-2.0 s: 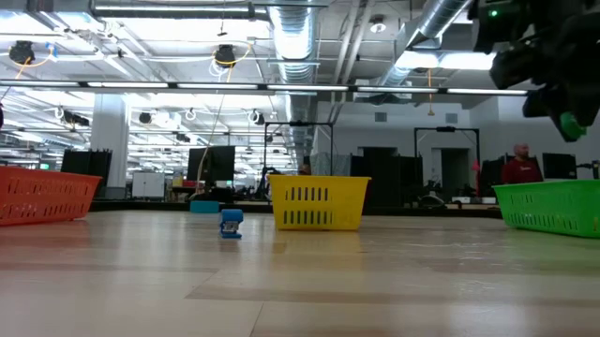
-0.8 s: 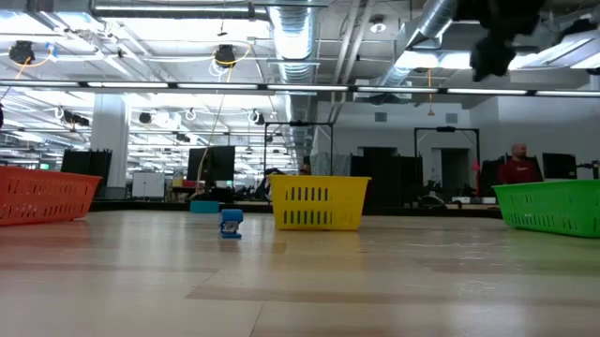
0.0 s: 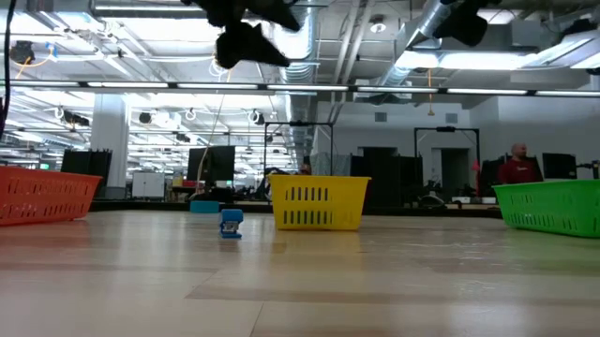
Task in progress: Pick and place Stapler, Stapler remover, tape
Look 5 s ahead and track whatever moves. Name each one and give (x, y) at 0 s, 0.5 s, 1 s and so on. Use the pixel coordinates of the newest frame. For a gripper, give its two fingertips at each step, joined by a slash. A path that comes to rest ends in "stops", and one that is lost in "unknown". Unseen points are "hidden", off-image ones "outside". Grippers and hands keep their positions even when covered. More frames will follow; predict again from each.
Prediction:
small blue stapler: (231, 224) (231, 224) (231, 224) (231, 224) (231, 224) (231, 224) (230, 224) (242, 168) (257, 98) (271, 50) hidden
robot's left gripper: (290, 62)/(296, 28) (254, 124)/(252, 93) (222, 205)/(221, 197) (228, 215)/(232, 212) (230, 228)/(236, 224) (232, 228)/(237, 224) (233, 227)/(236, 222) (235, 219)/(238, 213) (255, 122)/(259, 102) (291, 39)/(297, 10) outside
robot's right gripper: (442, 5)/(434, 36) (434, 22)/(427, 51) (431, 27)/(425, 55) (429, 27)/(424, 55) (429, 27)/(424, 55) (429, 27)/(424, 55) (429, 27)/(424, 55) (429, 27)/(424, 55) (429, 27)/(423, 54) (412, 3)/(404, 33) outside

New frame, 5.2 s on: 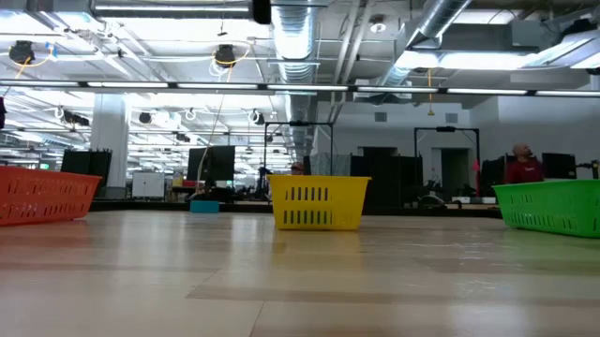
small blue stapler: hidden hidden hidden hidden hidden hidden hidden hidden hidden (411, 28) (465, 77)
robot's right gripper: outside outside outside outside outside outside outside outside outside/(347, 2) (405, 38)/(402, 42) (464, 83)/(459, 86)

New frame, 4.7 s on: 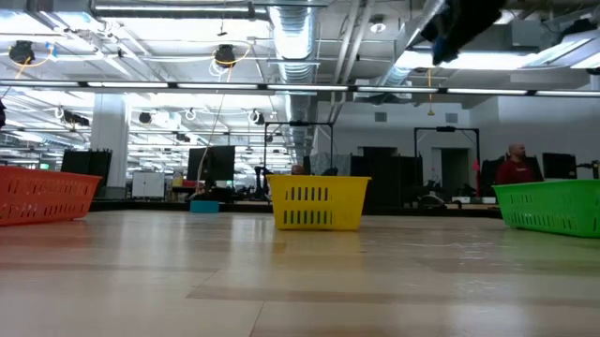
small blue stapler: (441, 50) (481, 95) (521, 137) (520, 136) hidden hidden hidden hidden hidden hidden hidden
robot's left gripper: outside outside outside outside outside outside outside outside (264, 48)/(274, 28) (242, 79)/(254, 67) (239, 97)/(250, 91)
robot's right gripper: (437, 58)/(433, 61) (482, 103)/(477, 106) (531, 145)/(525, 147) (531, 145)/(523, 147) (535, 144)/(520, 148) (515, 124)/(498, 131) (426, 33)/(421, 49) outside/(396, 17) (393, 8)/(395, 30) (399, 25)/(401, 45) (401, 32)/(403, 51)

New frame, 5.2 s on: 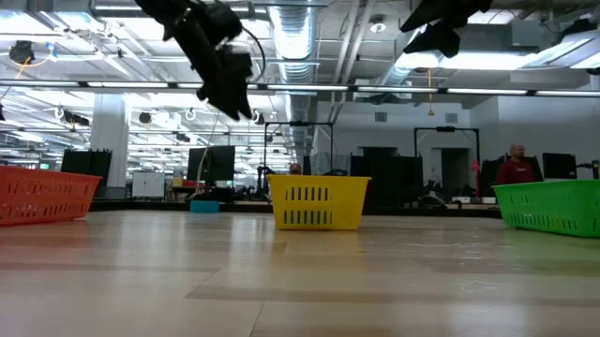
light blue tape roll: (204, 206) (204, 206) (204, 206) (204, 206) (204, 206) (204, 206) (204, 206) (204, 206) (204, 206) (204, 204) (211, 182)
robot's left gripper: (239, 119)/(250, 118) (211, 163)/(222, 168) (203, 169)/(218, 170) (204, 175)/(217, 176) (203, 190)/(219, 192) (209, 189)/(226, 191) (206, 196)/(222, 196) (204, 206)/(219, 207) (206, 206)/(215, 207) (208, 206)/(213, 207) (216, 183)/(218, 183)

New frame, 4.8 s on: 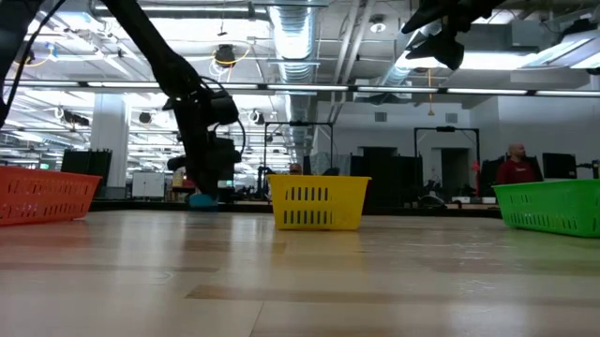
light blue tape roll: (203, 200) (223, 154) (251, 118) (289, 85) (302, 70) (315, 124) (313, 151) (322, 161) (322, 178) stops
robot's left gripper: (212, 199)/(214, 199) (228, 151)/(230, 150) (257, 113)/(258, 111) (292, 75)/(293, 72) (303, 58)/(303, 55) (319, 110)/(320, 106) (319, 138)/(320, 133) (318, 145)/(321, 139) (317, 145)/(322, 132) (307, 78)/(312, 62) (295, 34)/(297, 22)

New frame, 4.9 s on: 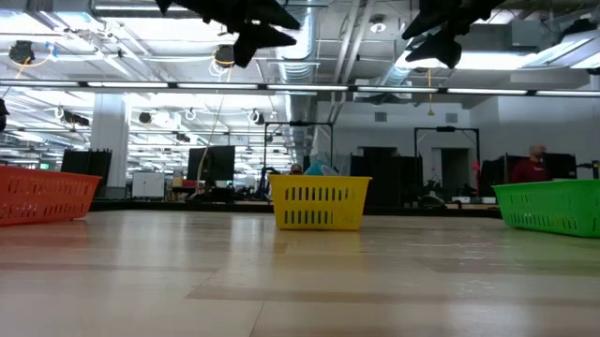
robot's left gripper: (296, 42)/(299, 28) (297, 11)/(297, 9) (298, 3)/(298, 3) (292, 9)/(292, 9) (208, 29)/(208, 29) (145, 42)/(145, 42) (126, 43)/(126, 43) (123, 69)/(123, 69) (135, 66)/(135, 66) (141, 68)/(141, 68) (144, 81)/(144, 81)

